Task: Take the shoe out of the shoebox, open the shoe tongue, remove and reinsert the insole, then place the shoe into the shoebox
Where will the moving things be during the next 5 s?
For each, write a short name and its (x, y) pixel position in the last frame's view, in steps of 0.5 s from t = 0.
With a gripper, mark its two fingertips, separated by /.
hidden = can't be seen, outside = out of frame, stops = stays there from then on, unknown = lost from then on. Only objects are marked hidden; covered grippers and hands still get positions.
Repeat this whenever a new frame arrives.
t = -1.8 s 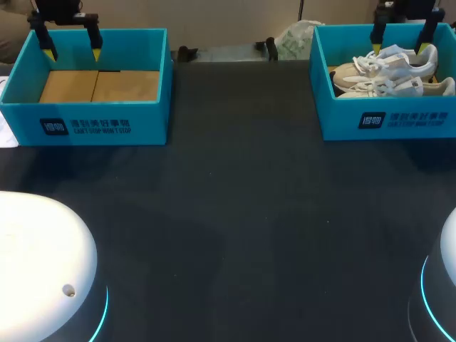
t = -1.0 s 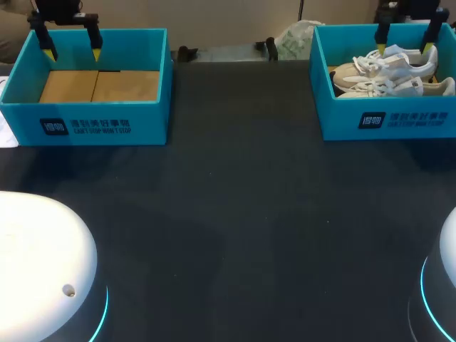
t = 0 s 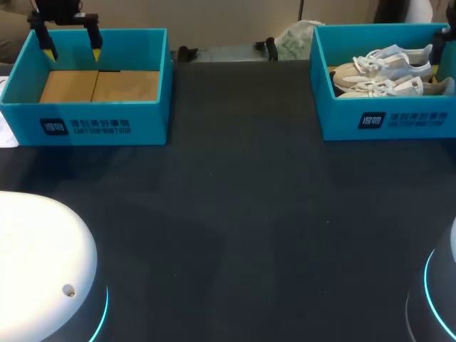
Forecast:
white sneaker: (396, 97) (396, 97) (396, 97) (396, 97) (397, 94) (399, 88) (401, 82) (402, 61) (397, 44) (381, 49) (354, 70)
robot's right gripper: (436, 73)/outside (434, 87)/outside (440, 93)/(455, 93) (437, 98)/(454, 97) (439, 100)/(453, 99) (445, 102)/(451, 101) outside outside outside (451, 45)/outside (426, 72)/(432, 70)

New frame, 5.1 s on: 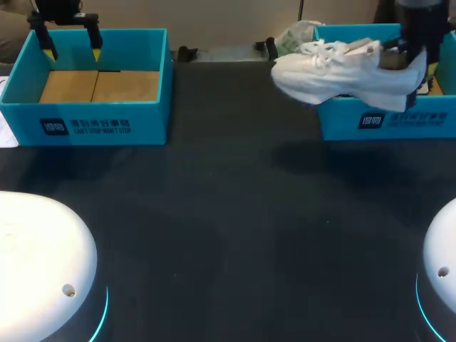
white sneaker: (348, 76) (313, 101) (277, 130) (265, 143) (256, 158) (252, 178) (247, 201) (248, 206) (249, 209) stops
robot's right gripper: (418, 77)/(423, 75) (384, 103)/(389, 102) (349, 137)/(355, 136) (331, 162)/(336, 161) (332, 162)/(337, 161) (321, 193)/(326, 192) (313, 208)/(318, 207) (313, 217)/(317, 216) (303, 220)/(323, 218) (295, 207)/(336, 200) (285, 212)/(321, 192)

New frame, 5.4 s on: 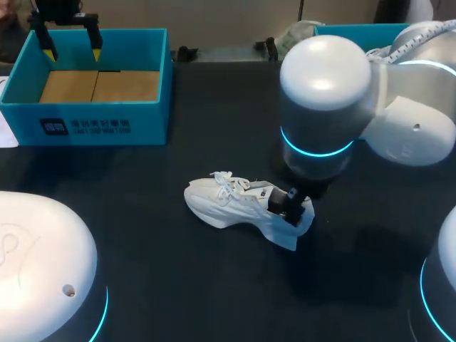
robot's right gripper: (298, 222)/(322, 191) (303, 226)/(314, 188) (314, 220)/(314, 182) (339, 220)/(326, 181) (352, 227)/(339, 190) (358, 232)/(345, 195) (358, 231)/(346, 196) (360, 238)/(352, 204) (361, 238)/(354, 204) (357, 234)/(353, 201) (334, 238)/(339, 205)

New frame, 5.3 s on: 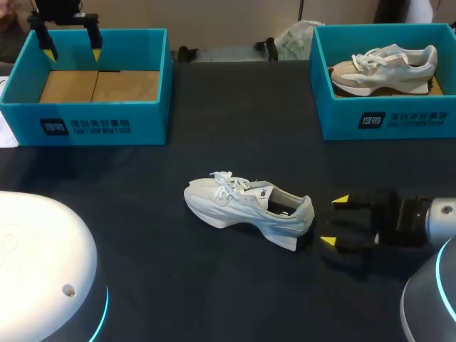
robot's left gripper: (58, 59)/(95, 59) (58, 59)/(95, 59) (58, 59)/(95, 59) (58, 59)/(95, 59) (58, 59)/(95, 59) (58, 59)/(95, 59) (58, 59)/(95, 59) (58, 59)/(95, 59) (58, 59)/(95, 59) (63, 53)/(101, 51) (80, 63)/(121, 60)
robot's right gripper: (323, 240)/(333, 208) (308, 241)/(323, 210) (298, 239)/(312, 209) (289, 238)/(303, 209) (283, 237)/(296, 208) (284, 233)/(292, 207) (295, 229)/(297, 203) stops

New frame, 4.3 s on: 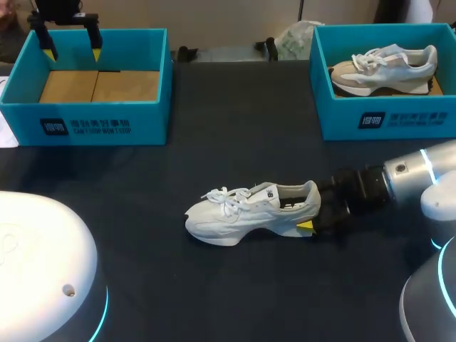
robot's left gripper: (58, 59)/(96, 58) (73, 54)/(113, 50) (97, 81)/(139, 77) (125, 121)/(169, 116) (160, 153)/(204, 148) (205, 163)/(247, 160) (231, 177)/(272, 177) (245, 186)/(285, 187) (243, 193)/(282, 197) (233, 196)/(270, 201) (241, 198)/(258, 201)

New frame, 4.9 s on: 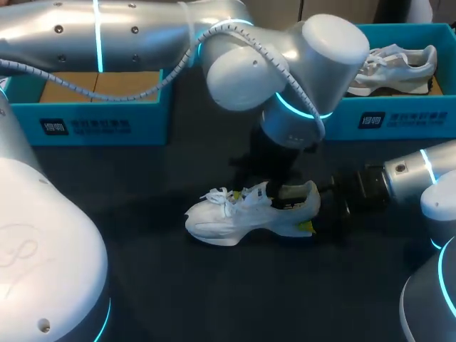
robot's left gripper: (237, 197)/(260, 201) (241, 193)/(243, 194) (212, 201)/(213, 201) (185, 217)/(202, 216) (172, 221)/(208, 220) (185, 193)/(225, 200) (205, 154)/(241, 172) (240, 155)/(253, 173) (252, 167)/(252, 167) (259, 170)/(259, 171) (270, 191)/(270, 192)

